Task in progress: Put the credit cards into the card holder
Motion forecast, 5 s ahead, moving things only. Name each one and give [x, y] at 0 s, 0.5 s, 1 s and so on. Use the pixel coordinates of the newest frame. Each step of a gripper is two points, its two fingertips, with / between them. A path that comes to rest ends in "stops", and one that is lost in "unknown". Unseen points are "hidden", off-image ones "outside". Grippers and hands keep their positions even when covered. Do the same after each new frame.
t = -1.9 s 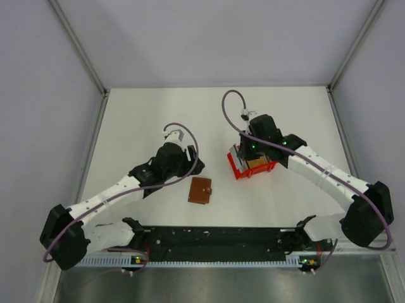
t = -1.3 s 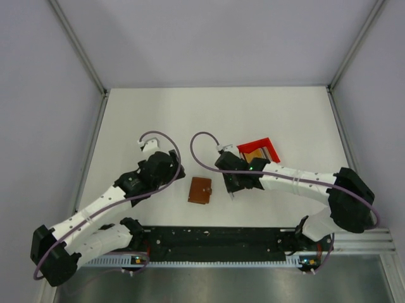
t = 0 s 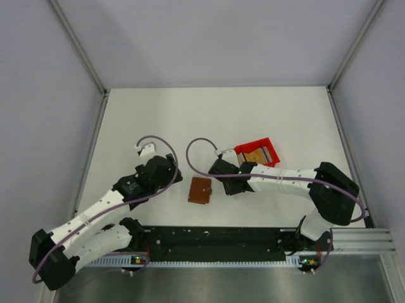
grey card with black stripe: hidden [214, 181] [214, 183] [215, 186] [216, 188] [217, 188] [214, 186] [207, 184] [202, 186] [200, 187] [198, 187]
robot's left gripper: [159, 179]/[179, 172] [159, 183]/[179, 175] [158, 188]/[178, 180] [176, 187]/[183, 186] [188, 190]/[188, 190] [190, 193]/[190, 193] [193, 193]/[193, 193] [194, 193]/[194, 193] [194, 191]/[194, 191] [182, 194]/[183, 194] [173, 189]/[185, 186]
robot's right gripper: [232, 188]/[232, 188] [221, 181]/[221, 181] [201, 181]/[201, 181] [209, 186]/[209, 186] [216, 187]/[216, 187] [216, 188]/[216, 188] [212, 185]/[212, 185] [202, 184]/[202, 184] [196, 189]/[196, 189] stops

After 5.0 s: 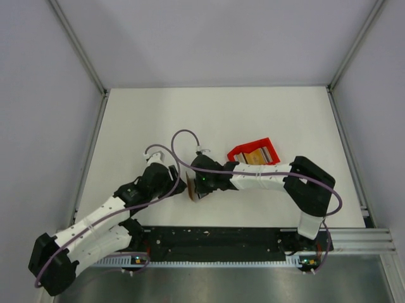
grey card with black stripe: [198, 187] [199, 187] [199, 187] [199, 187] [199, 186] [206, 179] [211, 177] [215, 179] [212, 182] [207, 184] [203, 184]
robot's left gripper: [173, 189]/[185, 185] [172, 189]/[188, 185] [176, 189]/[193, 185] [181, 186]/[192, 183] [184, 186]/[184, 186] [184, 187]/[184, 187] [185, 187]/[185, 187] [185, 187]/[185, 187] [186, 188]/[186, 188] [190, 191]/[190, 191] [192, 192]/[192, 192]
robot's right gripper: [196, 191]/[196, 191] [197, 190]/[197, 190] [198, 189]/[198, 189] [198, 189]/[198, 189] [199, 189]/[199, 189] [205, 177]/[205, 177] [214, 180]/[214, 180] [215, 182]/[215, 182] [211, 184]/[211, 184] [205, 185]/[205, 185] [201, 186]/[201, 186]

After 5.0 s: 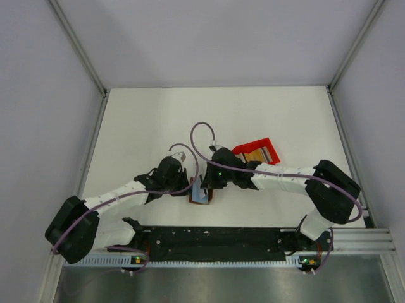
brown leather card holder: [201, 191] [206, 193] stops
grey card with black stripe: [203, 184] [215, 188] [214, 186] [215, 190] [214, 192] stops
robot's right gripper: [202, 186]/[202, 186] [215, 188]/[215, 188] [215, 187]/[215, 187] [217, 191]/[217, 191] [213, 193]/[213, 193] [210, 193]/[210, 193] [209, 193]/[209, 193] [209, 191]/[209, 191] [207, 192]/[207, 192] [205, 192]/[212, 193] [207, 192]/[215, 193]

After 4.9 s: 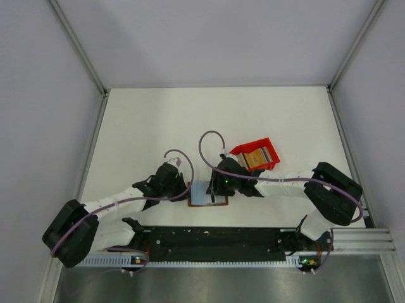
grey card with black stripe: [212, 193] [208, 194] [205, 194] [201, 194] [199, 194] stops
robot's right gripper: [208, 192]/[216, 193] [205, 194]/[211, 194] [201, 193]/[207, 193] [200, 195]/[205, 195] [208, 187]/[216, 186] [218, 191]/[218, 191] [218, 189]/[218, 189] [230, 190]/[230, 190] [235, 191]/[235, 191] [239, 187]/[239, 187] [235, 170]/[241, 171]

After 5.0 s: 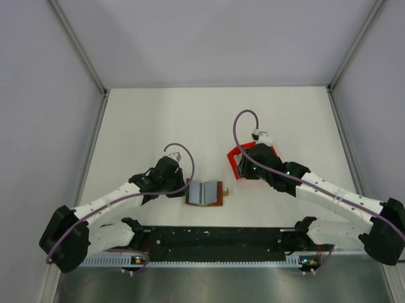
red bin of cards: [254, 158] [254, 158] [254, 158] [251, 159] [246, 160] [244, 160] stops
robot's left gripper: [188, 193]/[188, 193] [188, 193]/[188, 193] [188, 194]/[188, 194] [188, 194]/[188, 194] [188, 194]/[188, 194] [188, 194]/[188, 194] [189, 194]/[189, 194] [189, 194]/[189, 194] [185, 192]/[189, 192] [180, 181]/[192, 180] [206, 160]/[214, 159]
robot's right gripper: [238, 168]/[243, 168] [242, 158]/[255, 159] [240, 159]/[253, 160] [234, 160]/[247, 160] [234, 162]/[242, 162] [234, 156]/[246, 156] [231, 162]/[240, 162] [234, 161]/[235, 161] [233, 153]/[238, 153] [235, 157]/[241, 157] [235, 158]/[243, 158]

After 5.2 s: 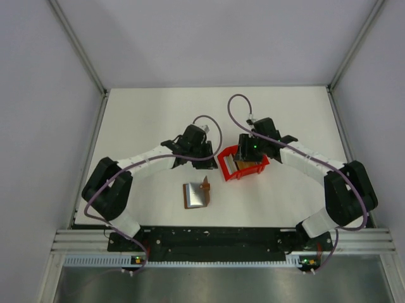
red bin of cards: [243, 161] [243, 161] [243, 161] [241, 160] [242, 160] [248, 160] [249, 160] [249, 160] [249, 160] [249, 161] [251, 166]
robot's left gripper: [213, 167]/[217, 167] [219, 170]/[223, 170] [222, 170]/[225, 170] [224, 171]/[225, 170] [224, 171]/[225, 170] [222, 172]/[223, 171] [222, 172]/[223, 172] [221, 172]/[225, 172] [220, 171]/[225, 170] [217, 170]/[223, 169] [216, 169]/[222, 169]
robot's right gripper: [234, 159]/[242, 160] [234, 160]/[243, 160] [231, 162]/[242, 163] [228, 162]/[237, 162] [234, 160]/[238, 160] [242, 158]/[247, 158] [248, 155]/[253, 156] [250, 147]/[259, 148] [263, 148]/[274, 149] [268, 155]/[269, 155] [271, 157]/[271, 157]

